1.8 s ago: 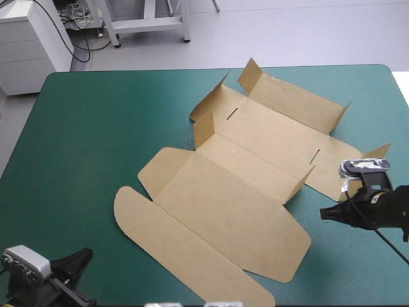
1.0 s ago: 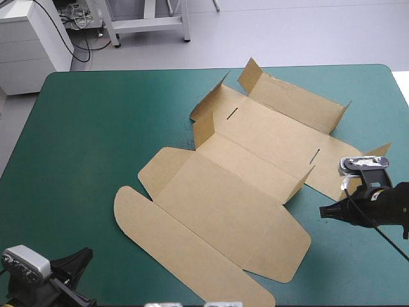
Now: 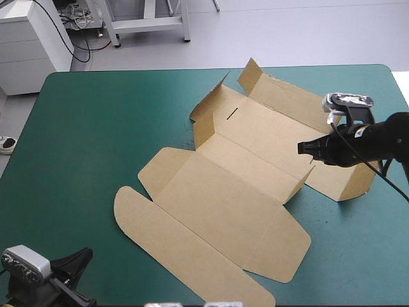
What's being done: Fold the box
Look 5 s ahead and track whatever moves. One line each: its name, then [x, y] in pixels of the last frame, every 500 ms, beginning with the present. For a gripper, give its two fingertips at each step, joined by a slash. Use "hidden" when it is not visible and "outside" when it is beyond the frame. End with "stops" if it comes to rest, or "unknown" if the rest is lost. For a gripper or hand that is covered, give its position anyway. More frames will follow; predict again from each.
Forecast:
brown cardboard box: [239, 182] [239, 182] [239, 182] [239, 182] [239, 182] [246, 189] [259, 194] [241, 192] [220, 201] [216, 205] [217, 205]
right gripper: [313, 155]/[313, 158] [309, 141]/[302, 159] [312, 152]/[301, 171] [314, 161]/[300, 179] [309, 168]/[298, 180] [308, 177]/[305, 179] [307, 157]/[304, 158] [273, 141]/[270, 143] [238, 144]/[237, 147] [227, 141]/[224, 147] [225, 132]/[219, 142]

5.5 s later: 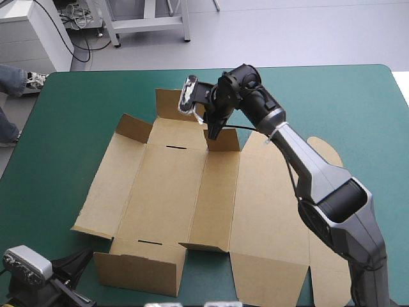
left gripper: [87, 248]/[91, 251] [87, 248]/[91, 251] [86, 247]/[92, 250] [81, 241]/[96, 248] [75, 235]/[100, 246] [86, 199]/[108, 210] [106, 170]/[99, 190] [69, 165]/[63, 184] [84, 176]/[77, 189] [98, 188]/[91, 193] [105, 188]/[99, 192]
right gripper: [222, 122]/[214, 137] [264, 139]/[257, 150] [301, 161]/[296, 168] [316, 198]/[311, 204] [331, 235]/[327, 240] [333, 242]/[330, 246] stops

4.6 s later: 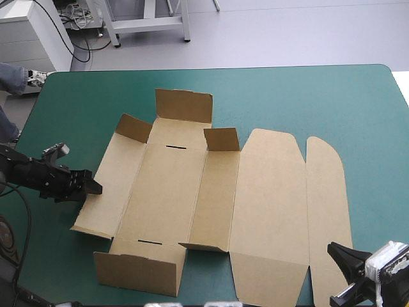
brown cardboard box: [218, 204] [216, 202] [215, 201] [215, 200] [220, 203] [224, 205] [227, 207] [224, 211] stops
left gripper: [101, 190]/[94, 194] [106, 188]/[100, 192] [111, 186]/[107, 189] [123, 178]/[121, 180] [148, 159]/[146, 162] [172, 141]/[172, 144] [188, 127]/[188, 131] [182, 132]/[182, 136] stops
right gripper: [332, 242]/[328, 246] [333, 242]/[329, 246] [333, 242]/[329, 246] [333, 242]/[329, 246] [333, 242]/[329, 246] [333, 242]/[328, 246] [332, 242]/[328, 246] [336, 242]/[322, 252] [344, 235]/[322, 249] [358, 191]/[331, 202] [340, 125]/[318, 132]

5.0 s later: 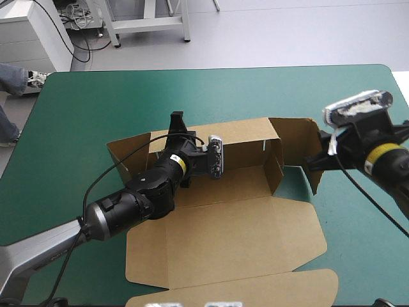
left gripper: [183, 134]/[183, 138] [183, 134]/[183, 138] [183, 134]/[183, 138] [184, 134]/[184, 138] [187, 135]/[187, 138] [189, 135]/[189, 138] [190, 134]/[190, 138] [190, 135]/[191, 138] [206, 145]/[207, 162] [217, 165]/[215, 188] [193, 165]/[198, 189]
right gripper: [342, 127]/[320, 134] [312, 88]/[292, 96] [306, 92]/[287, 99] [302, 101]/[285, 108] [297, 125]/[285, 132] [293, 140]/[282, 153] [283, 150]/[272, 164] [278, 146]/[265, 158] [266, 152]/[263, 155] [262, 138]/[259, 141] [265, 137]/[261, 139]

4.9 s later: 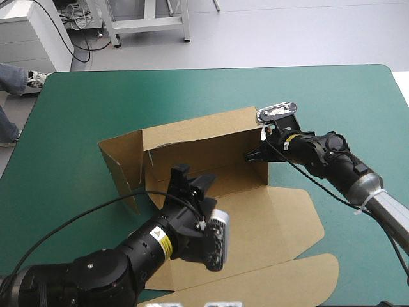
brown cardboard box: [217, 210] [223, 207] [228, 204] [229, 202] [230, 203] [232, 203] [232, 203] [232, 203] [237, 201] [248, 179] [257, 164]
left gripper: [213, 176]/[213, 202] [143, 137]/[160, 156] [96, 140]/[119, 152] [87, 213]/[97, 219] [71, 245]/[76, 248] [67, 247]/[71, 249] [76, 253]/[80, 255] [88, 259]/[92, 262] [92, 261]/[96, 264] [91, 261]/[96, 264] [88, 259]/[103, 270]
right gripper: [264, 139]/[260, 142] [267, 131]/[264, 133] [268, 127]/[264, 128] [265, 128]/[261, 129] [267, 124]/[261, 127] [275, 110]/[264, 114] [284, 89]/[272, 94] [274, 127]/[264, 131] [273, 136]/[267, 138] [289, 115]/[285, 117] [303, 102]/[299, 104]

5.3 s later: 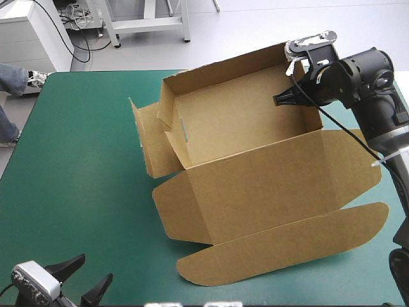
brown cardboard box: [258, 164] [258, 164] [259, 165] [261, 162] [262, 150] [257, 140] [257, 144] [255, 157] [243, 162] [225, 168] [210, 184]
left gripper: [84, 256]/[111, 275] [74, 225]/[104, 236] [93, 170]/[114, 179] [109, 139]/[108, 155] [114, 137]/[115, 142] [135, 132]/[136, 136] [156, 126]/[157, 130] [171, 116]/[171, 121] [168, 112]/[170, 120] [153, 112]/[158, 125] [142, 126]/[149, 129]
right gripper: [305, 102]/[301, 104] [305, 102]/[301, 104] [305, 102]/[301, 104] [308, 101]/[304, 102] [315, 93]/[311, 95] [316, 85]/[312, 86] [310, 87]/[306, 88] [292, 96]/[288, 97] [279, 99]/[275, 100] [263, 106]/[259, 107] [254, 119]/[251, 120]

